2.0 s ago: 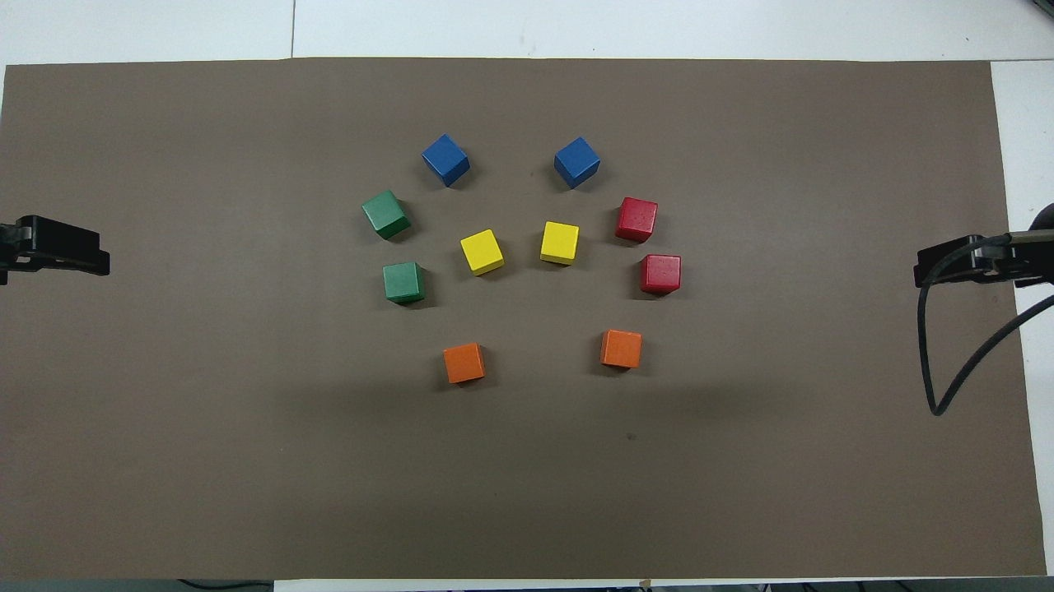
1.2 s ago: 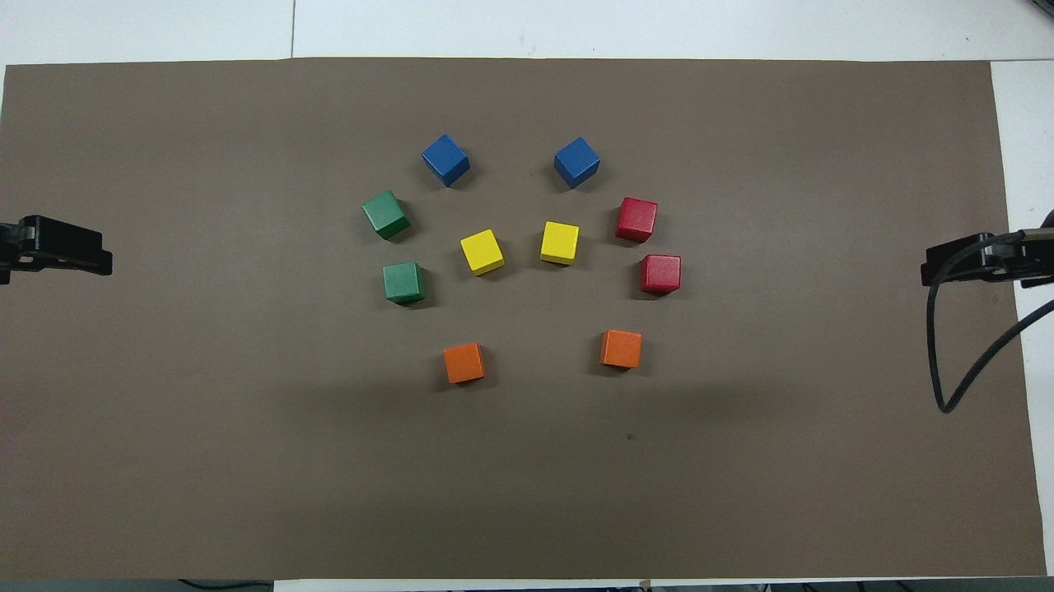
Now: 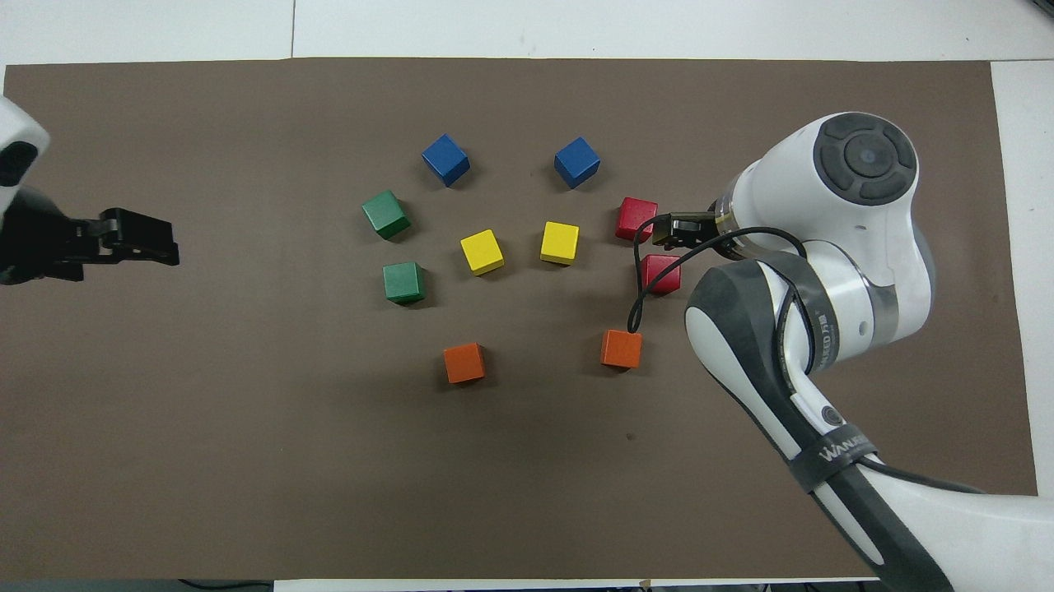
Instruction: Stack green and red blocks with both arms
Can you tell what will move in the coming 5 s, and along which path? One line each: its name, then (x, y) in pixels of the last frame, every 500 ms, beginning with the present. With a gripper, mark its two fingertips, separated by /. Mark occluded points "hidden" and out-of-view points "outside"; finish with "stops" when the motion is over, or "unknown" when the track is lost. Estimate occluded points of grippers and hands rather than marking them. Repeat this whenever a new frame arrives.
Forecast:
green block: (402, 283) (402, 283) (402, 283) (402, 283) (402, 283) (405, 283) (380, 277) (314, 262) (181, 268) (114, 293) (140, 307)
red block: (660, 273) (660, 273) (660, 273) (660, 273) (660, 273) (664, 273) (702, 270) (789, 262) (823, 259) (820, 263) (819, 267)
robot's left gripper: (168, 254)/(78, 269) (311, 260)/(234, 278) (403, 268)/(338, 276) (430, 274)/(371, 280) (433, 273)/(375, 279) (432, 282)/(380, 288) (422, 284)/(390, 287) (377, 261)/(343, 267) (195, 263)/(155, 268) (124, 297)/(87, 298) (158, 310)/(123, 308)
robot's right gripper: (738, 246)/(671, 241) (730, 257)/(665, 251) (711, 270)/(649, 263) (705, 272)/(645, 265) (696, 269)/(638, 262) (688, 274)/(640, 268) (727, 264)/(693, 261) (844, 254)/(808, 254) (841, 257)/(806, 258) stops

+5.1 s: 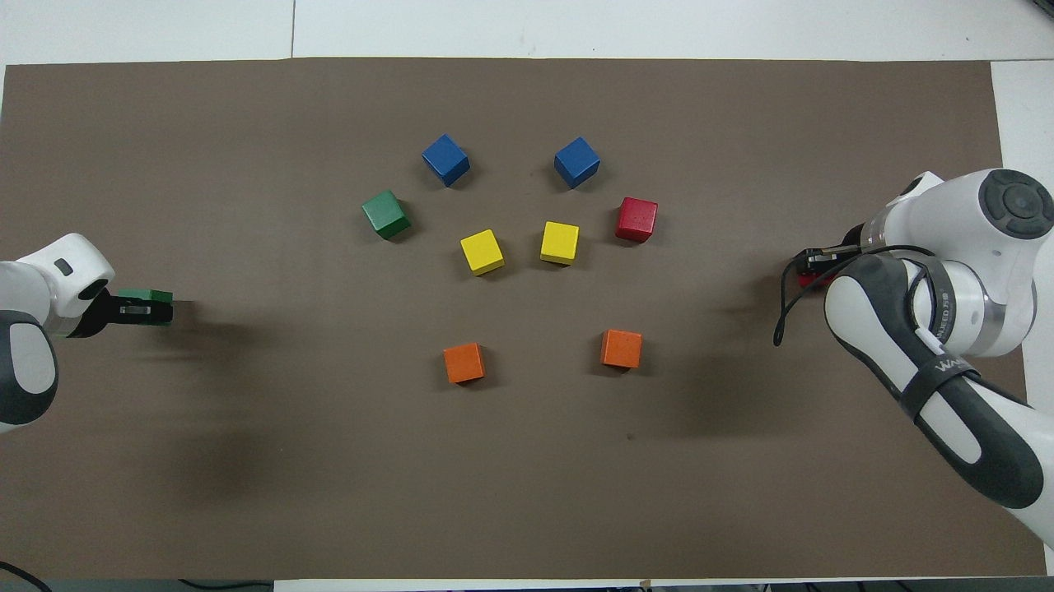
green block: (147, 309) (157, 316) (161, 321) stops
red block: (636, 219) (636, 219) (636, 219) (636, 219) (636, 219) (636, 219) (636, 219) (636, 219) (636, 219) (636, 219) (721, 222)
robot's left gripper: (164, 311)/(130, 310) (173, 317)/(140, 318) (178, 322)/(145, 323) (179, 323)/(147, 325) (185, 322)/(134, 324) (177, 282)/(116, 286) (281, 202)/(220, 227) (355, 183)/(303, 219) (384, 177)/(340, 218) (388, 177)/(348, 219) (400, 191)/(358, 229)
robot's right gripper: (837, 265)/(804, 267) (841, 265)/(799, 268) (868, 255)/(808, 258) (863, 185)/(788, 184) (712, 177)/(644, 171) (693, 180)/(631, 165) (692, 188)/(632, 173) (672, 207)/(615, 193) (669, 213)/(613, 200) (660, 220)/(615, 209) (700, 214)/(665, 208)

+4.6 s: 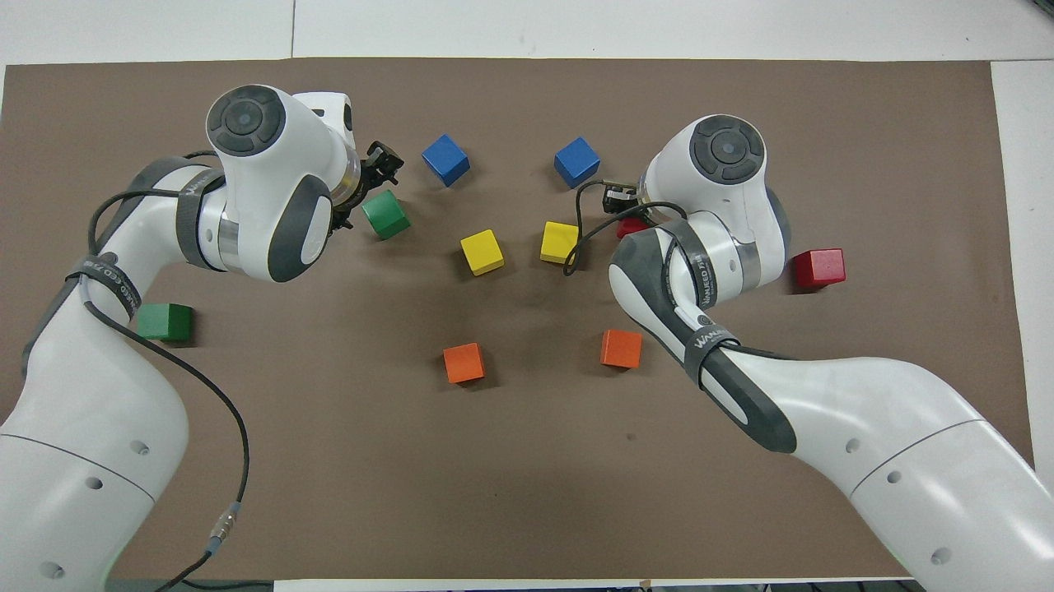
green block: (385, 214) (385, 215) (384, 215) (361, 213) (254, 219) (149, 258) (126, 284) (131, 301) (136, 308) stops
red block: (636, 219) (751, 224) (863, 229) (869, 237) (853, 248) (844, 254) stops
robot's left gripper: (388, 178)/(348, 219) (402, 193)/(360, 230) (393, 201)/(368, 222) (384, 195)/(359, 217) (261, 202)/(223, 216) (162, 251)/(122, 257) (143, 281)/(106, 284) (148, 298)/(112, 302) (150, 303)/(114, 307) (153, 306)/(118, 309) (161, 304)/(100, 309)
robot's right gripper: (654, 219)/(622, 212) (744, 210)/(706, 205) (885, 221)/(843, 221) (885, 227)/(846, 228) (866, 239)/(829, 242) (859, 245)/(823, 249) (858, 245)/(822, 249) (859, 248)/(823, 252) stops

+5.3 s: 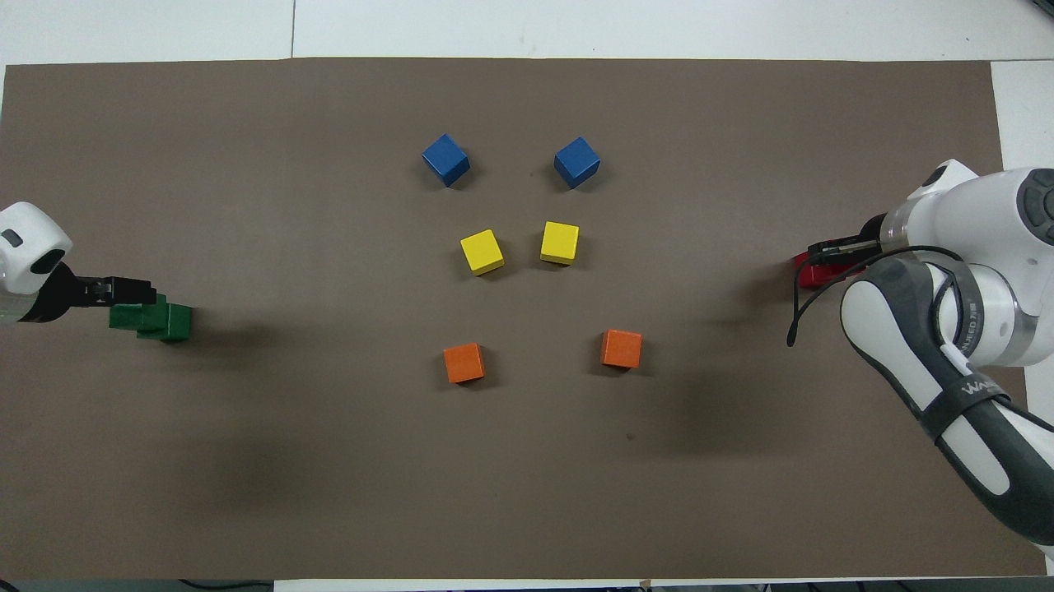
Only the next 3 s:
robot's left gripper: (149, 295)/(85, 299) (131, 272)/(62, 276) (99, 262)/(22, 274) (69, 265)/outside (70, 247)/outside (89, 235)/outside (95, 250)/(6, 254)
robot's right gripper: (851, 252)/(816, 256) (849, 251)/(814, 254) (848, 251)/(813, 254) (863, 250)/(804, 256) (875, 247)/(814, 253) (953, 246)/(873, 258) (985, 257)/(901, 269)

